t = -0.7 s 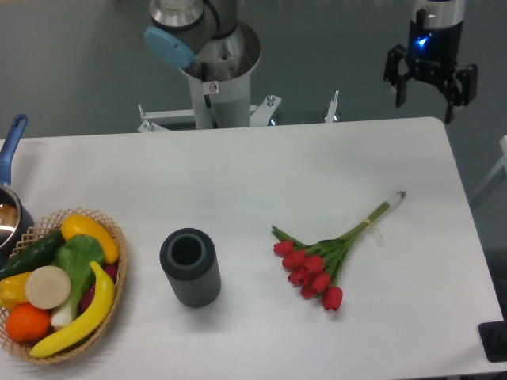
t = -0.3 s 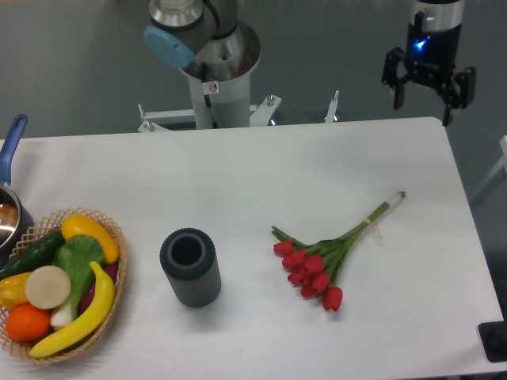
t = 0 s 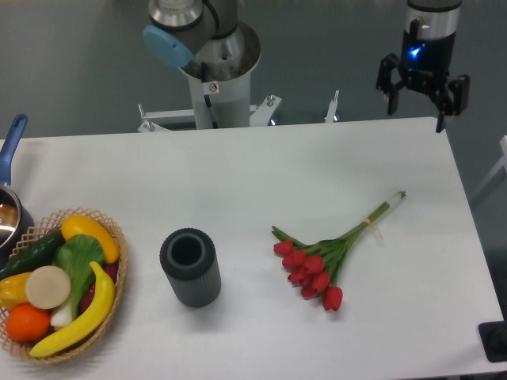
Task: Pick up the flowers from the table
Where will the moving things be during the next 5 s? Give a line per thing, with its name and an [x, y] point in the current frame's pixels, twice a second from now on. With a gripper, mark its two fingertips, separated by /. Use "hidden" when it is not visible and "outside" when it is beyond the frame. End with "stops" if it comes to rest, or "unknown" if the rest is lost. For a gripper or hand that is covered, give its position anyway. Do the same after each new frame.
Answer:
bouquet of red tulips: [331, 253] [331, 253] [331, 253] [331, 253] [331, 253] [331, 253] [331, 253] [331, 253] [332, 253] [336, 253] [358, 249]
gripper: [437, 130]/[393, 114] [407, 168]/[363, 152] [391, 220]/[349, 200] [397, 242]/[357, 220] [389, 242]/[352, 219] [364, 250]/[331, 225] [359, 253]/[327, 227] [352, 251]/[332, 235] [348, 248]/[336, 239] [354, 246]/[343, 237] [378, 236]/[364, 229]

